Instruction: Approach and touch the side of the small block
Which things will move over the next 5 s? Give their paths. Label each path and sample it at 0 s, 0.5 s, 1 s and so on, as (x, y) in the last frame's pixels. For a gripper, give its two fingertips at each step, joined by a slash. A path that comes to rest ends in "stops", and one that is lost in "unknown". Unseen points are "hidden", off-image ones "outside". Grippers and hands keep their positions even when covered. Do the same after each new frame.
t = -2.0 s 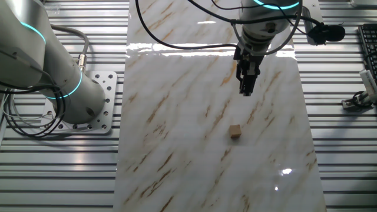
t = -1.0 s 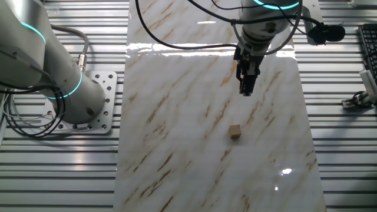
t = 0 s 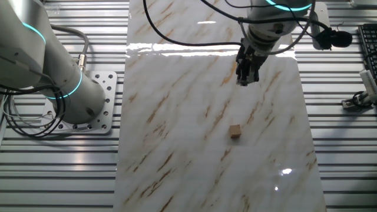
gripper: (240, 69)/(241, 86) (240, 78)/(241, 79) (240, 78)/(240, 78) (240, 83)/(240, 83) (239, 95)/(239, 95) (243, 98)/(243, 98) stops

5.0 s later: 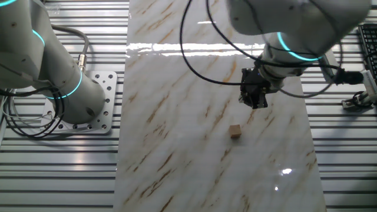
gripper: (242, 101)/(242, 101) (242, 100)/(242, 100) (241, 100)/(241, 100) (242, 100)/(242, 100) (242, 101)/(242, 101) (242, 100)/(242, 100) (241, 100)/(241, 100) (242, 100)/(242, 100) (244, 101)/(244, 101) (245, 106)/(245, 106) (243, 110)/(243, 110)

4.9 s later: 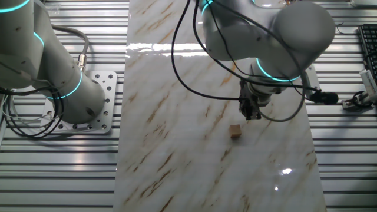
gripper: (243, 110)/(243, 110) (242, 111)/(242, 111) (247, 111)/(247, 111) (239, 112)/(239, 112) (238, 115)/(238, 115) (235, 119)/(235, 119) (234, 121)/(234, 121) stops

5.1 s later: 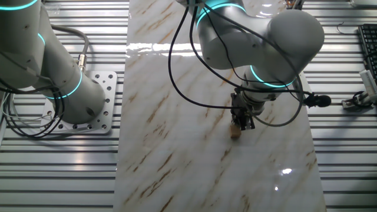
gripper: (234, 123)/(234, 123) (234, 123)/(234, 123) (235, 123)/(235, 123) (234, 122)/(234, 122) (235, 121)/(235, 121) (236, 120)/(236, 120) (234, 124)/(234, 124) (235, 127)/(235, 127) (239, 123)/(239, 123) (249, 118)/(249, 118) (256, 115)/(256, 115)

